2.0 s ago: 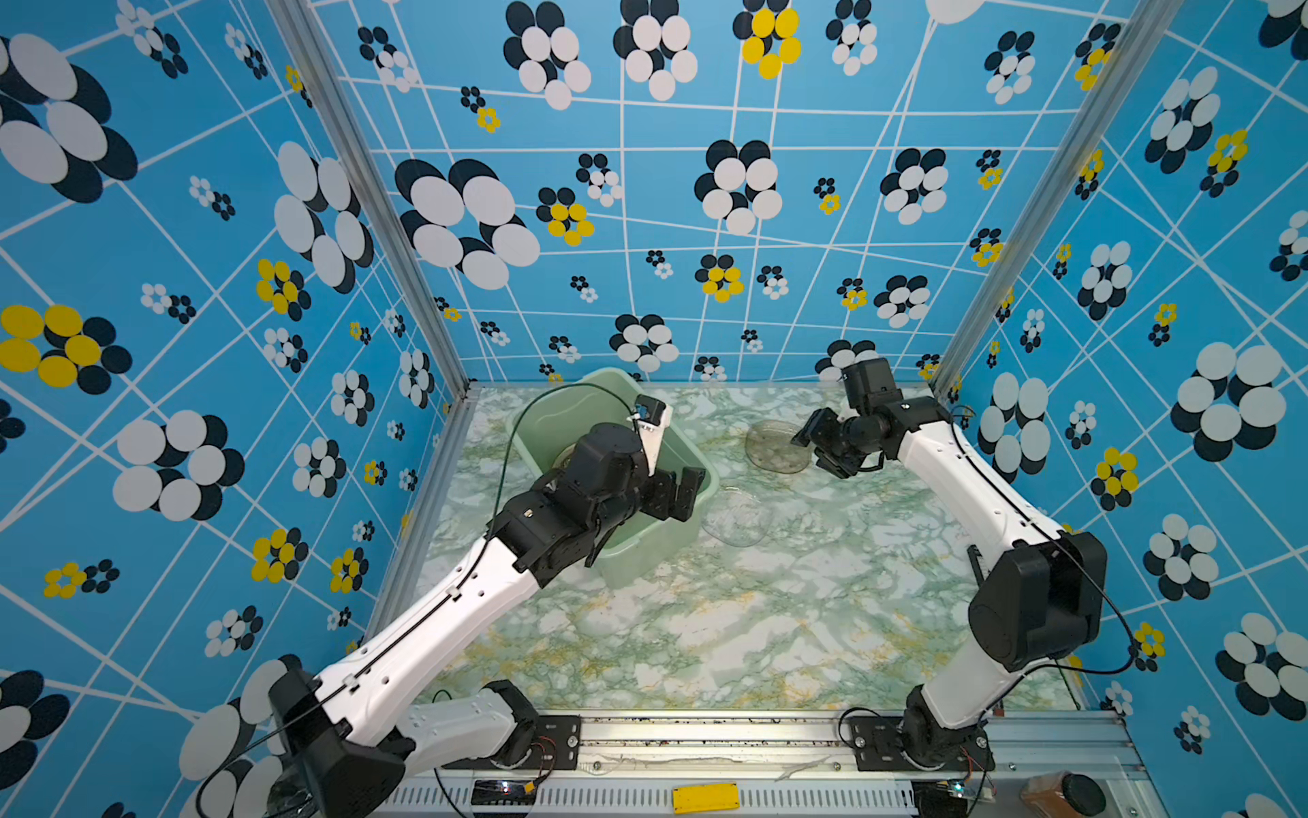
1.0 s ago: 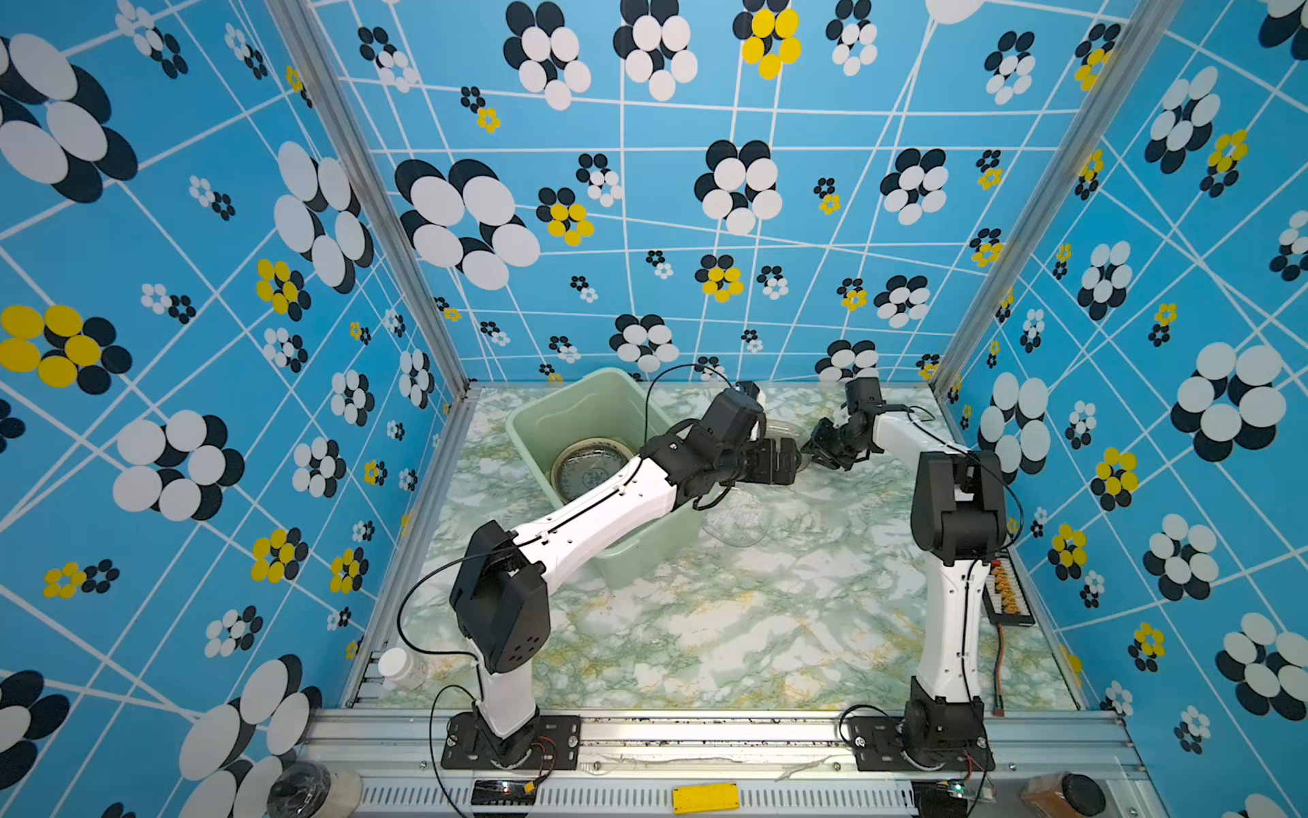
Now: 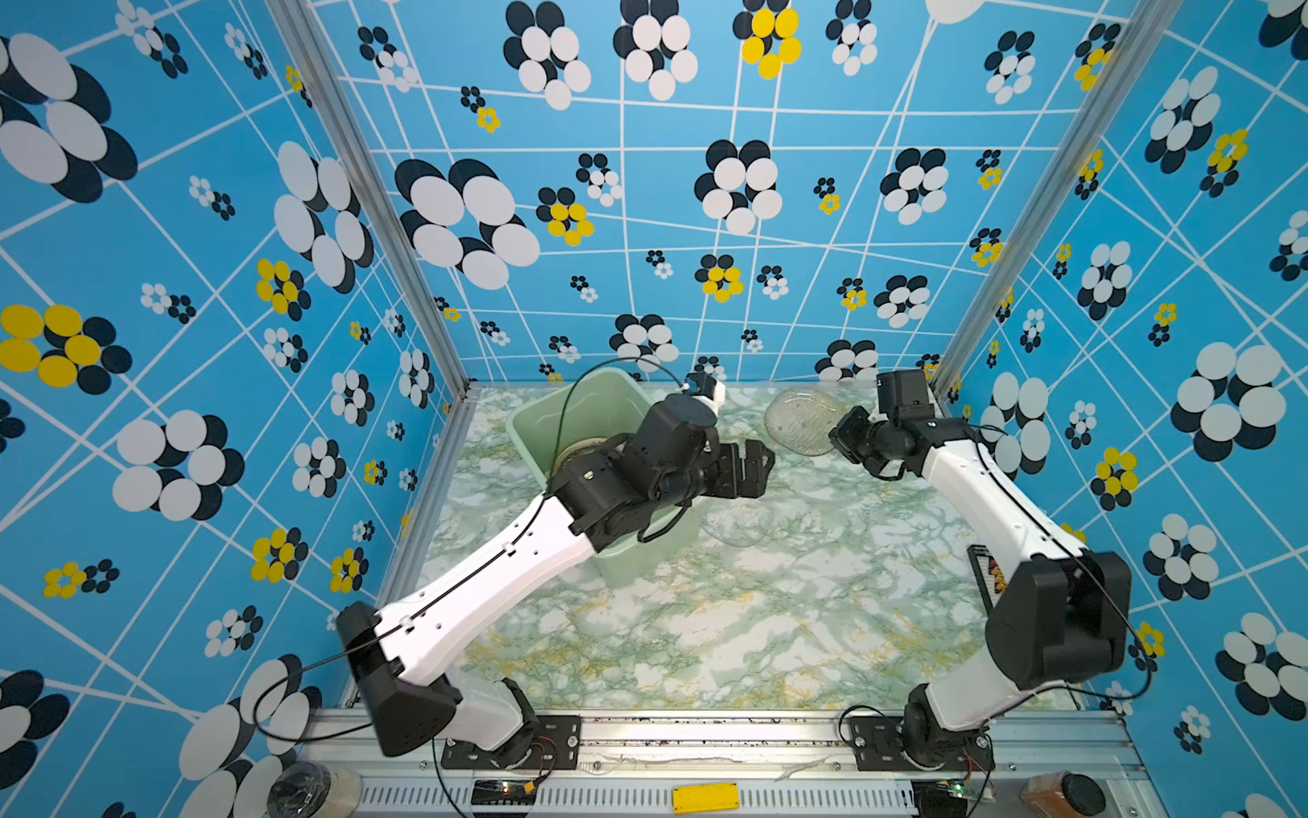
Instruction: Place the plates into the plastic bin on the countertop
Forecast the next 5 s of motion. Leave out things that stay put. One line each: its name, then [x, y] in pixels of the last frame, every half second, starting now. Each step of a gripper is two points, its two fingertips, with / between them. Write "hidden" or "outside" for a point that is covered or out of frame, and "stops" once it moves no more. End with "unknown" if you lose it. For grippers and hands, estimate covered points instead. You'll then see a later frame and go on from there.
smoky grey glass plate: [805, 421] [740, 436] [656, 438] [618, 419] [599, 433] [593, 468] stops
robot's left gripper: [716, 452]/[772, 454] [551, 497]/[612, 500] [514, 522]/[578, 524] [470, 523]/[539, 517] [470, 517]/[540, 511] [475, 517]/[544, 512] [482, 516]/[550, 512] [487, 515]/[555, 512] [489, 514]/[557, 511] [481, 506]/[550, 502] [473, 504]/[541, 494]
robot's right gripper: [833, 441]/[834, 442] [771, 460]/[772, 461] [690, 461]/[691, 462] [646, 447]/[646, 448] [614, 462]/[615, 463] [612, 483]/[612, 484] [614, 496]/[614, 497] [613, 490]/[615, 495] [606, 479]/[611, 497] [602, 465]/[615, 499] [599, 424]/[623, 458]

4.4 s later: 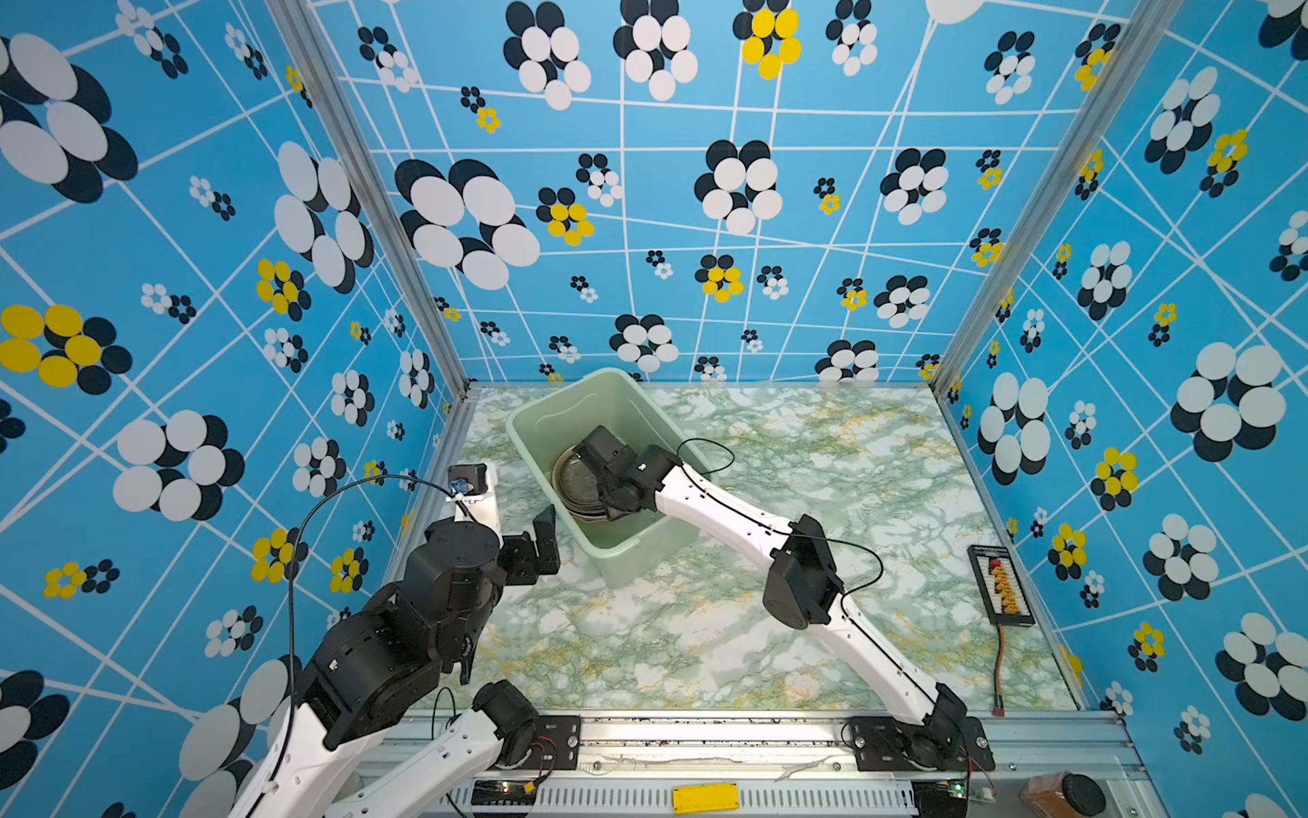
clear glass plate: [744, 515] [744, 515] [744, 515] [744, 515] [744, 515] [744, 515] [744, 515] [758, 503] [760, 467] [714, 475] [676, 477]
robot's left gripper: [485, 510]/[553, 506] [467, 504]/[537, 494] [557, 500]/[617, 501] [648, 501]/[703, 504] [654, 496]/[709, 494] [642, 499]/[696, 494] [645, 499]/[699, 494] [640, 497]/[694, 492] [624, 501]/[674, 500] [627, 492]/[665, 489] [625, 479]/[645, 477]
robot's right gripper: [603, 467]/[614, 500] [597, 431]/[619, 466] [686, 442]/[714, 463] [786, 507]/[809, 528] [762, 526]/[779, 541] [760, 532]/[768, 539] [761, 524]/[762, 525] [785, 517]/[786, 518] [807, 480]/[808, 481] [748, 490]/[749, 490] [724, 482]/[725, 482]

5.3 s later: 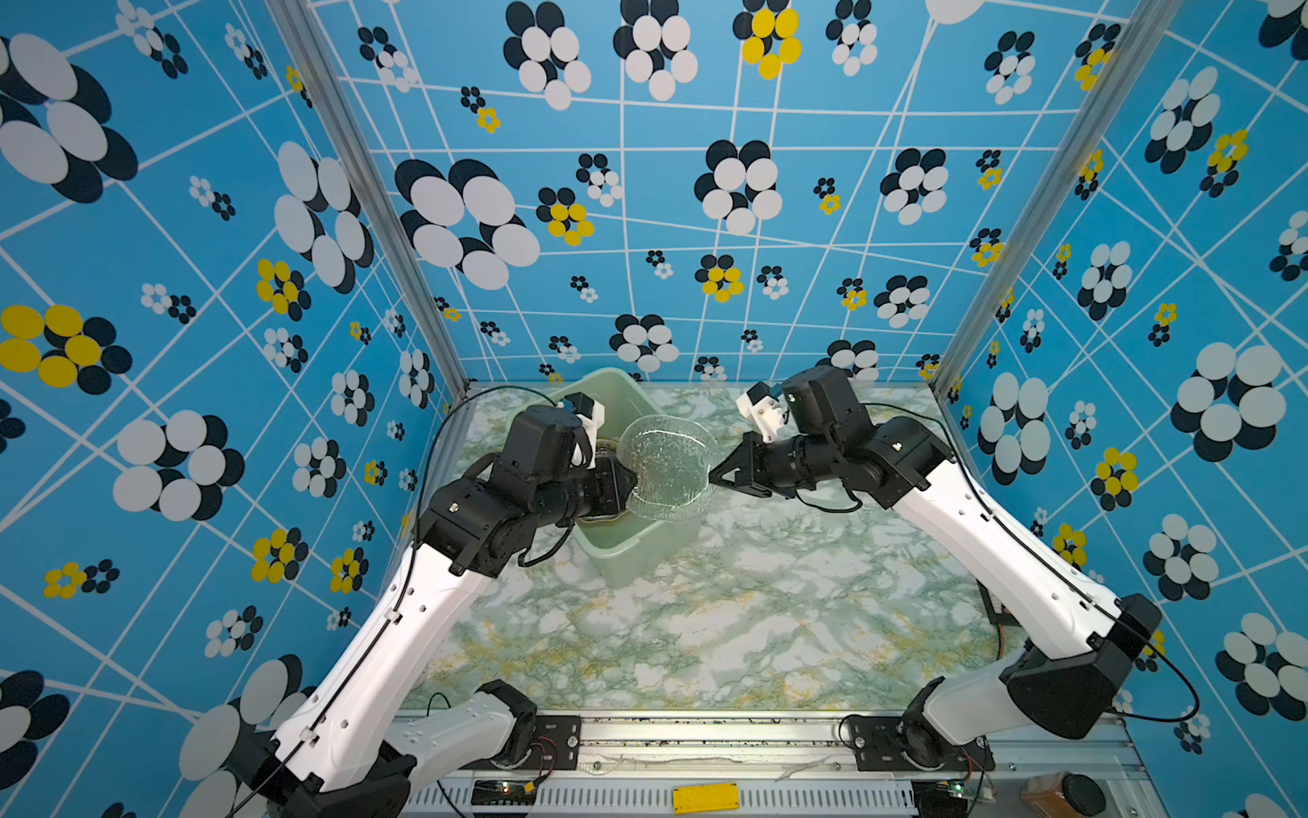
clear glass plate: [662, 468] [650, 462] [626, 456] [601, 462] [595, 477] stops
robot's left gripper: [627, 476]/[636, 474] [619, 468]/[622, 467] [599, 463]/[602, 462] [578, 455]/[581, 453] [572, 462]/[574, 461] [571, 465]/[573, 464] [577, 471]/[579, 469] [574, 473]/[581, 467] [561, 481]/[585, 461] [561, 445]/[600, 422] [487, 458]/[531, 426]
robot's right gripper: [710, 478]/[711, 479] [697, 472]/[697, 473] [700, 438]/[724, 449] [773, 486]/[801, 498] [785, 501]/[815, 514] [796, 509]/[825, 523] [798, 508]/[827, 522] [799, 508]/[828, 522] [799, 507]/[828, 522] [799, 496]/[836, 513] [792, 487]/[826, 497]

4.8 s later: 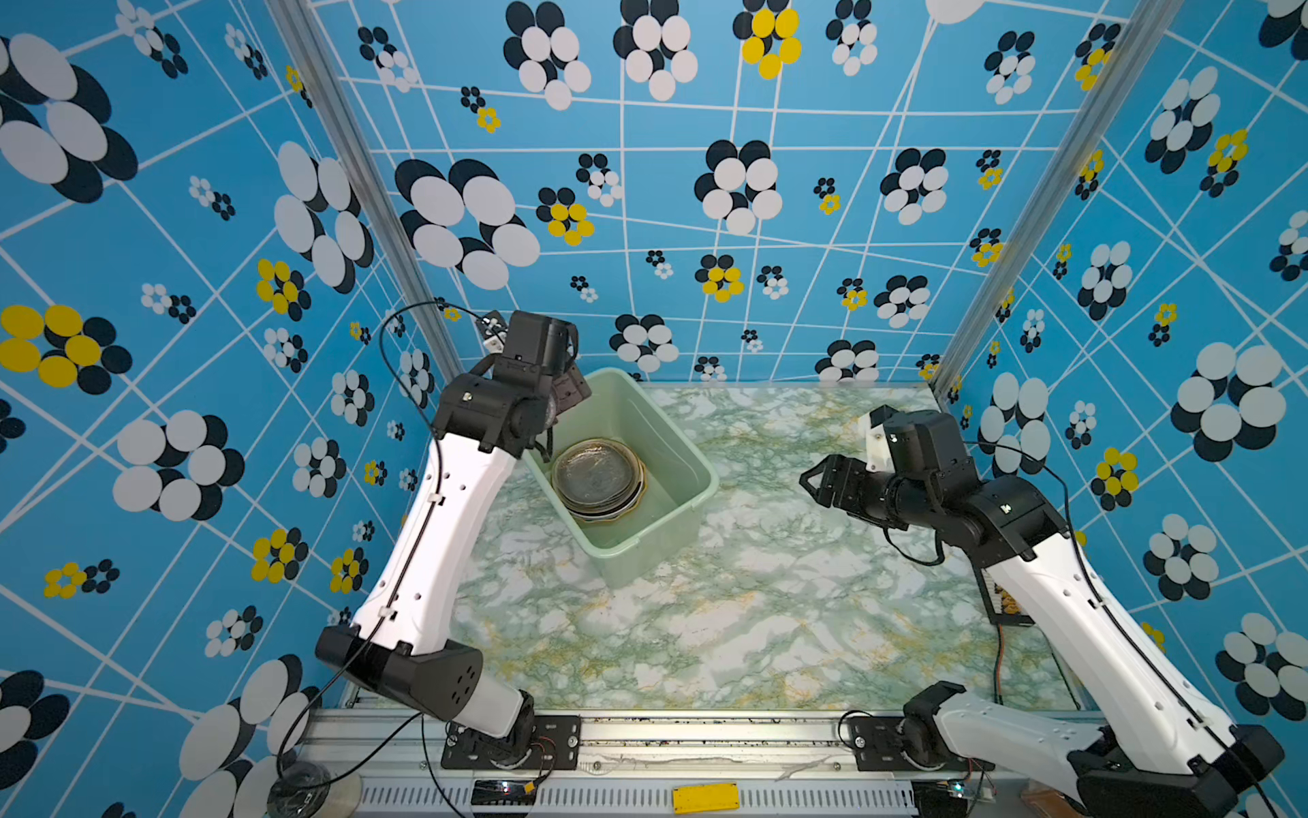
smoky grey glass plate: [597, 476] [597, 476] [605, 472] [607, 472] [607, 472] [644, 487] [689, 522] [707, 540] stops
clear glass plate: [595, 479] [595, 479] [603, 472] [605, 474] [605, 474] [642, 489] [688, 524] [707, 542] stops
green plastic bin: [613, 472] [613, 472] [623, 468] [625, 468] [625, 468] [659, 489] [700, 527] [715, 546] stops
yellow-rimmed plate stack: [599, 481] [599, 481] [607, 476] [609, 476] [609, 476] [646, 491] [690, 527] [707, 546] stops
robot's left gripper: [518, 401]/[565, 374] [501, 507]/[538, 477] [508, 502]/[541, 470] [536, 489]/[564, 462] [555, 481]/[561, 476] [576, 482]/[582, 479] [638, 508]/[645, 508] [634, 518]/[651, 518] [532, 438]/[590, 424] [464, 543]/[514, 521] [508, 498]/[555, 491]
robot's right gripper: [801, 479]/[838, 494] [792, 513]/[825, 520] [790, 522]/[823, 531] [790, 520]/[821, 530] [791, 520]/[821, 529] [794, 512]/[825, 521] [808, 494]/[841, 506] [823, 486]/[859, 500] [876, 425]/[920, 444] [891, 511]/[939, 525] [859, 491]/[901, 497]

